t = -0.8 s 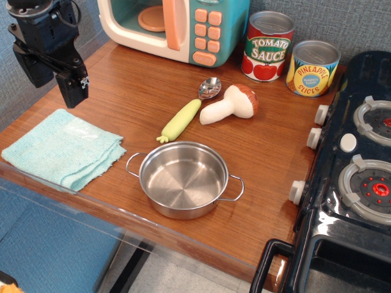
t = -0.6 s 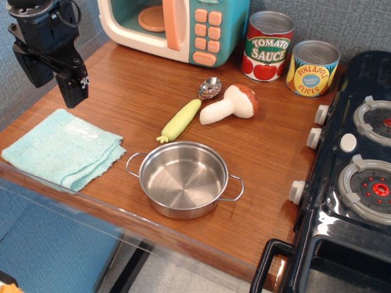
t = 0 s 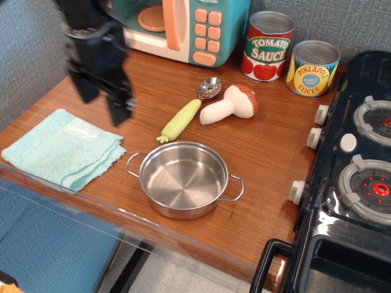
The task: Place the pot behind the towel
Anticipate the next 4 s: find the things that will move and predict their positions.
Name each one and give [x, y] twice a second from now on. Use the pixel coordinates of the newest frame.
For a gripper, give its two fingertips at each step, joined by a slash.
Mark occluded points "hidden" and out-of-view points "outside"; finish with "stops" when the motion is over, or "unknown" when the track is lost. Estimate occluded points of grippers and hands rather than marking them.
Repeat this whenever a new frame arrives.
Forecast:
silver metal pot: [184, 180] [184, 180] [184, 180] [172, 136] [159, 93] [129, 84] [98, 76] [99, 78] [99, 79]
black robot gripper: [89, 101]/[120, 125] [157, 128]/[182, 154] [165, 160]/[183, 179] [146, 124]/[158, 135] [127, 88]/[134, 91] [98, 81]/[104, 84] [68, 74]/[75, 77] [60, 52]/[82, 61] [54, 39]/[86, 52]

